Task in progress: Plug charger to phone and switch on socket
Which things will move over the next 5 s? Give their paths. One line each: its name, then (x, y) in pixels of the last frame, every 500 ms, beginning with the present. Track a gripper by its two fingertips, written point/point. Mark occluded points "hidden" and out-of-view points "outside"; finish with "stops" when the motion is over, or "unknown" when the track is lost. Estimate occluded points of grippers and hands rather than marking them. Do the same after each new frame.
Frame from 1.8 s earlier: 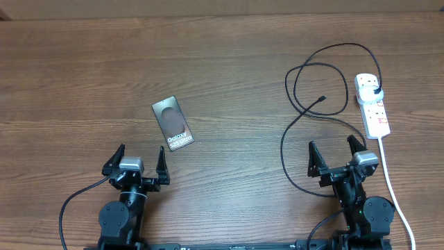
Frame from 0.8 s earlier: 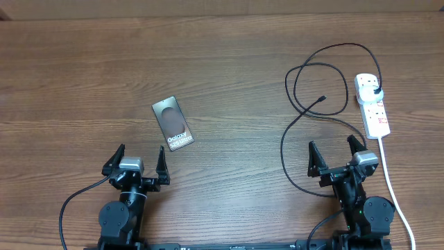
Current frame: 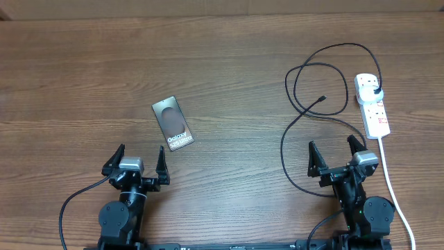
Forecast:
robot's left gripper: (124, 146)/(161, 148) (124, 146)/(161, 148) (127, 146)/(164, 149) (128, 149)/(165, 152) (130, 147)/(166, 150) (128, 134)/(166, 135) (160, 110)/(192, 122) (175, 121)/(203, 134) (161, 122)/(193, 128) (143, 110)/(179, 107) (135, 100)/(171, 90)

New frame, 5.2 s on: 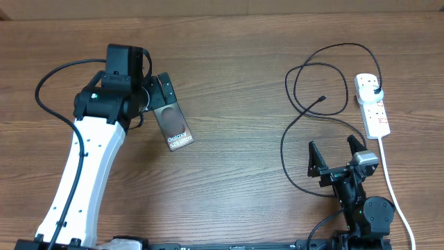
Galaxy smartphone: (173, 124) (173, 124) (173, 124) (173, 124) (173, 124) (173, 124) (172, 124) (171, 123) (171, 121) (171, 120) (182, 119)
robot's left gripper: (132, 101)/(167, 89) (141, 108)/(173, 94) (155, 116)/(184, 102) (160, 126)/(187, 111) (160, 129)/(187, 114) (161, 135)/(188, 121) (160, 135)/(187, 123) (162, 133)/(184, 123) (163, 129)/(185, 120) (161, 129)/(184, 120) (172, 125)/(196, 118)

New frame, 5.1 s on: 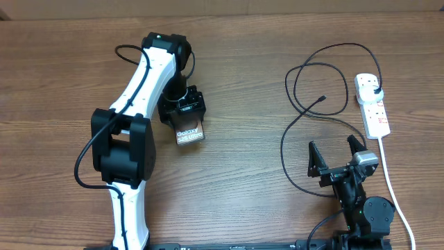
Galaxy smartphone: (186, 119) (197, 126) (210, 125) (210, 125) (213, 123) (217, 120) (221, 115) (224, 111) (226, 108) stops
robot's left gripper: (176, 127)/(200, 120) (188, 137)/(212, 128) (200, 136)/(222, 124) (201, 136)/(223, 124) (202, 135)/(224, 123) (209, 129)/(230, 115) (218, 121)/(236, 105) stops
robot's right gripper: (312, 143)/(348, 136) (312, 143)/(348, 136) (312, 143)/(348, 136) (312, 143)/(348, 136) (310, 143)/(346, 133) (288, 166)/(300, 152) (291, 158)/(300, 155) (280, 141)/(297, 147) (227, 140)/(256, 141) (211, 122)/(238, 126) (220, 114)/(237, 118)

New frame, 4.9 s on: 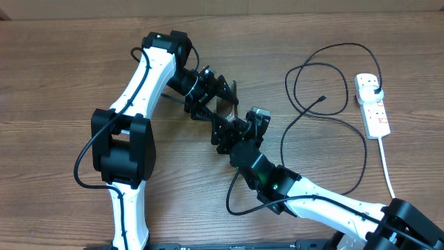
Galaxy smartphone: (226, 108) (226, 108) (225, 106) (237, 109) (276, 100) (274, 104) (248, 110) (229, 114) (223, 113) (217, 112) (200, 112)
robot's left gripper: (219, 118)/(237, 102) (219, 118)/(237, 101) (218, 117)/(236, 101) (211, 111)/(230, 87) (173, 85)/(199, 72) (103, 113)/(147, 106) (202, 111)/(210, 93) (222, 124)/(226, 101) (222, 114)/(222, 108) (222, 112)/(222, 110) (202, 111)/(202, 110)
robot's right gripper: (218, 115)/(237, 119) (221, 112)/(236, 116) (223, 114)/(227, 114) (239, 115)/(240, 115) (295, 111)/(295, 111) (278, 113)/(278, 114) (258, 116)/(258, 116) (231, 118)/(231, 118) (228, 120)/(228, 120) (228, 117)/(228, 121) (234, 120)/(247, 140)

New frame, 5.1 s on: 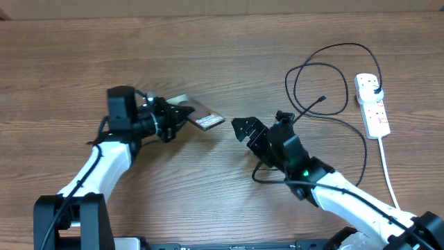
Galaxy smartphone: (196, 112) (195, 115) (196, 116) (196, 116) (196, 117) (197, 117) (198, 100) (215, 91) (225, 90) stops
black charger cable: (326, 113) (326, 113) (326, 113) (326, 113) (325, 113) (325, 114) (328, 114) (321, 123) (314, 127) (311, 126) (310, 125)
robot's left gripper: (194, 111)/(194, 110) (191, 114)/(191, 113) (193, 114)/(193, 114) (193, 115)/(193, 114) (194, 115)/(194, 114) (194, 115)/(194, 115) (196, 99)/(196, 99) (215, 85)/(215, 85) (224, 87)/(224, 87) stops
robot's right gripper: (236, 122)/(254, 139) (304, 72)/(325, 93) (305, 96)/(320, 109) (309, 103)/(314, 108) (297, 100)/(307, 108) (303, 108)/(303, 108) (310, 94)/(310, 94) (271, 145)/(271, 145) (236, 163)/(236, 163) (232, 146)/(232, 146) (232, 146)/(232, 146)

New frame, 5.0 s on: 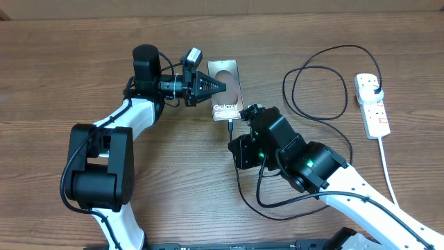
Galaxy smartphone: (225, 90) (225, 90) (225, 90) (225, 89) (224, 87) (224, 86) (225, 87) (228, 90) (217, 87) (191, 76) (180, 74)
robot's left gripper: (225, 87)/(225, 87) (225, 87)/(225, 87) (225, 87)/(225, 87) (225, 87)/(225, 87) (225, 86)/(225, 86) (224, 83)/(224, 83) (227, 87)/(227, 87) (227, 88)/(227, 88) (227, 89)/(227, 89) (187, 74)/(187, 74) (179, 72)/(179, 72)
robot's right gripper: (232, 146)/(232, 146) (232, 147)/(232, 147) (232, 146)/(232, 146) (230, 145)/(230, 145) (231, 143)/(231, 143) (233, 137)/(233, 137) (235, 131)/(240, 129) (235, 132)/(240, 130) (236, 145)/(245, 142) (225, 150)/(239, 146) (227, 148)/(241, 145)

